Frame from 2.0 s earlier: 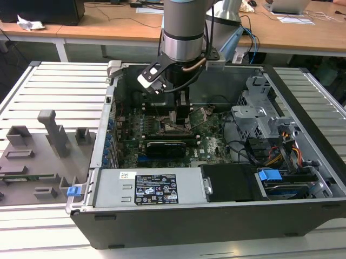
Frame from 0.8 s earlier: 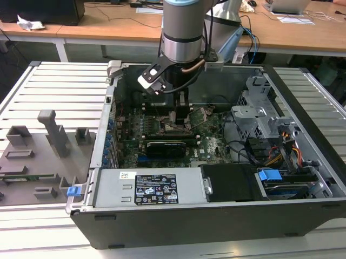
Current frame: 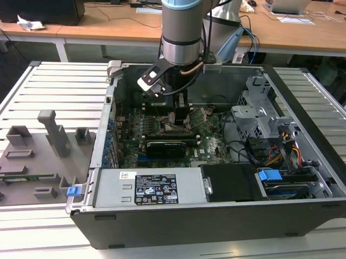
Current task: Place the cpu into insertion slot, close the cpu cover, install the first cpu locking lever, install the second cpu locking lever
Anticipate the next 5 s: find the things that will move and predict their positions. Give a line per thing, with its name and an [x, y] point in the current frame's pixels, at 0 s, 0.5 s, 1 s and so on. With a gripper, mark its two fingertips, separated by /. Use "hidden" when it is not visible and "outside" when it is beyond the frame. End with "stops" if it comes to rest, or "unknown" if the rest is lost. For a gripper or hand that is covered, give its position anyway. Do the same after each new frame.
gripper: [180, 125]/[178, 114] [179, 125]/[177, 114] [177, 125]/[176, 114] [177, 126]/[175, 115] [176, 128]/[175, 117] [176, 129]/[175, 118] stops

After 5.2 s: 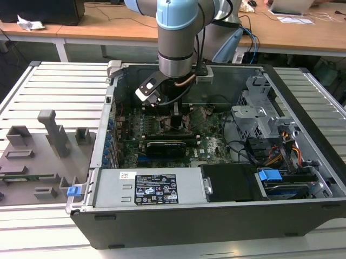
gripper: [175, 131]/[174, 121] [175, 131]/[174, 121] [176, 132]/[174, 119] [176, 132]/[174, 119] [175, 131]/[174, 121] [175, 131]/[174, 120] [176, 130]/[174, 118] [175, 127]/[175, 120] [175, 123]/[175, 122] stops

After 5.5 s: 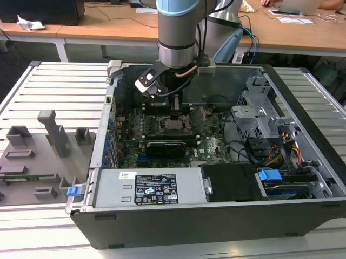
gripper: [175, 120]/[175, 120] [175, 120]/[175, 119] [176, 119]/[175, 118] [176, 116]/[176, 116] [176, 113]/[176, 113] [176, 111]/[176, 111] [179, 111]/[179, 111] [182, 111]/[182, 111] [182, 109]/[182, 109] [184, 108]/[184, 108] [185, 108]/[185, 108]

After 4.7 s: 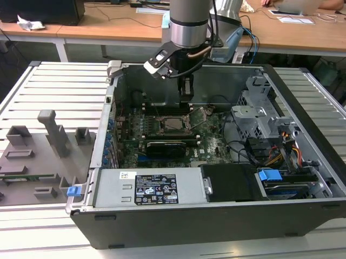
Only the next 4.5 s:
gripper: [184, 108]/[184, 108] [186, 108]/[186, 107] [187, 107]/[187, 107] [188, 107]/[188, 107] [189, 107]/[189, 107] [192, 107]/[192, 107] [194, 107]/[194, 107] [198, 107]/[198, 107] [202, 107]/[202, 107] [202, 107]/[202, 107]

